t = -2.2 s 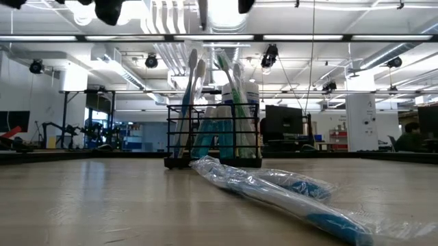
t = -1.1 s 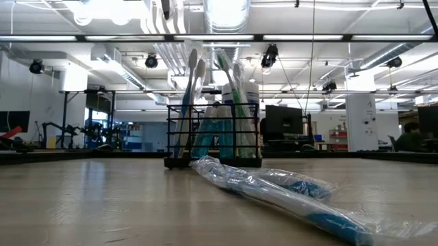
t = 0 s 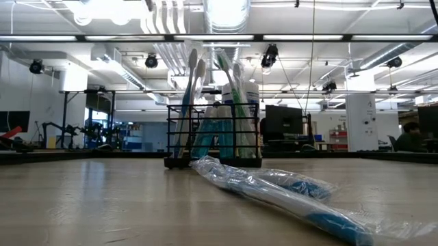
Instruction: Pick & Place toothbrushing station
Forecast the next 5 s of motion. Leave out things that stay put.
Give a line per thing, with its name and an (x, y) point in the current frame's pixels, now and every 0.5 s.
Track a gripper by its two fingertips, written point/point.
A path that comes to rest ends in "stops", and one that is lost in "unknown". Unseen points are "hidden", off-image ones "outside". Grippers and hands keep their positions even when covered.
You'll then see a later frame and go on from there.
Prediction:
wrapped white toothbrush: (149, 3) (118, 6) (88, 8) (93, 17) (122, 29) (150, 30) (172, 34) (184, 63) (189, 82) (192, 91) (195, 101)
robot's left gripper: outside outside outside outside outside (151, 13)/(150, 12) (175, 24)/(174, 22) (185, 49)/(185, 48) (193, 72)/(193, 71) (196, 90)/(195, 89) (192, 80)/(189, 71)
robot's right gripper: outside outside outside (335, 12)/(335, 12) (335, 21)/(334, 21) stops

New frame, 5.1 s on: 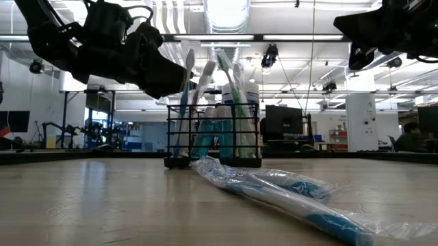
wrapped blue toothbrush: (275, 180) (275, 180) (275, 180) (275, 180) (275, 180) (275, 180) (275, 180) (279, 180) (300, 178) (308, 176) (277, 26)
robot's left gripper: (191, 81)/(188, 72) (173, 50)/(167, 38) (95, 12)/(94, 11) (99, 35)/(99, 35) (99, 33)/(98, 33) (97, 37)/(96, 36) (96, 41)/(95, 40) stops
robot's right gripper: (334, 21)/(334, 21) (334, 22)/(334, 22) (336, 15)/(336, 15) outside (270, 20)/(270, 21) (237, 103)/(240, 106) (239, 148)/(255, 150) (243, 175)/(260, 175) (281, 191)/(289, 186) (291, 181)/(291, 181) (248, 30)/(248, 31)

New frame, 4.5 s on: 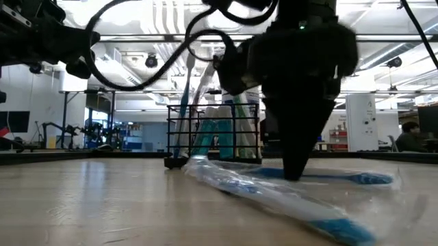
wrapped blue toothbrush: (308, 176) (277, 26) (310, 16) (344, 7) (349, 13) (324, 8) (275, 5) (247, 25) (241, 68) (239, 91) (238, 93)
robot's left gripper: (96, 40)/(95, 40) (96, 40)/(95, 40) (96, 41)/(95, 41) (98, 52)/(97, 52) (100, 51)/(99, 51) (100, 53)/(100, 52) stops
robot's right gripper: (291, 181)/(291, 181) (248, 30)/(248, 31) outside outside (346, 21)/(345, 21) outside outside (244, 27)/(244, 27) (239, 71)/(239, 71) (238, 96)/(239, 96) (235, 92)/(238, 95)

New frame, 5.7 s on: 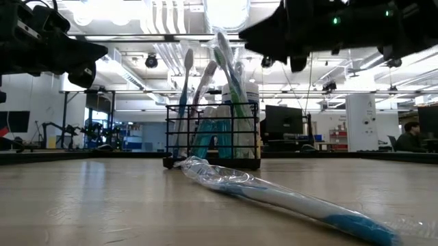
wrapped blue toothbrush: (237, 90) (238, 94) (239, 97) (241, 98) (245, 98) (248, 98) stops
robot's right gripper: (239, 39)/(244, 48) (214, 35)/(222, 41) (216, 38)/(219, 40) (222, 46)/(223, 46) (237, 60)/(238, 60) (229, 49)/(235, 54) outside/(250, 6) outside (211, 42)/(229, 63) (226, 126)/(247, 130) (209, 141)/(243, 149)

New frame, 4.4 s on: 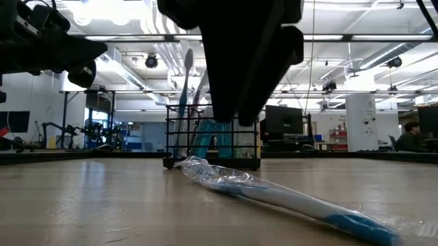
wrapped blue and white toothbrush: (290, 200) (290, 200) (304, 193) (295, 177) (262, 104) (218, 42) (188, 22) (177, 17) (174, 11) (174, 9) (169, 10)
robot's left gripper: (102, 50)/(102, 50) (102, 51)/(102, 50) (102, 51)/(101, 50) (101, 50)/(101, 50) (101, 49)/(101, 49) (100, 28)/(100, 28) (108, 41)/(98, 31) (126, 18)/(111, 2) (159, 9)/outside outside outside
robot's right gripper: (223, 122)/(244, 126) (213, 132)/(245, 139) (240, 204)/(271, 198) (267, 215)/(271, 211) (213, 72)/(214, 73) outside (186, 21)/(187, 22) (174, 17)/(174, 17) outside stops

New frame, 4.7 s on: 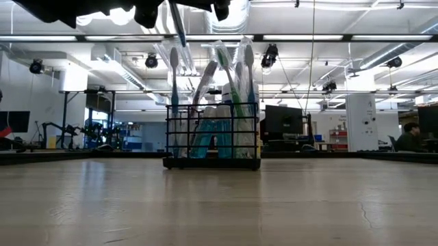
wrapped blue and white toothbrush: (174, 8) (165, 11) (157, 14) (149, 17) (176, 39) (183, 58) (187, 88) (187, 97) (185, 99) stops
robot's left gripper: outside outside outside (146, 2)/(145, 1) (177, 32)/(176, 31) (183, 45)/(182, 44) (192, 72)/(192, 72) (190, 66)/(188, 64) (187, 61)/(183, 56) (174, 29)/(169, 22) (183, 32)/(183, 32)
robot's right gripper: outside outside outside outside outside (301, 6)/(300, 7) (301, 6)/(300, 6) (301, 6)/(300, 6) (301, 6)/(300, 6) (301, 6)/(301, 6) (301, 2)/(301, 2)

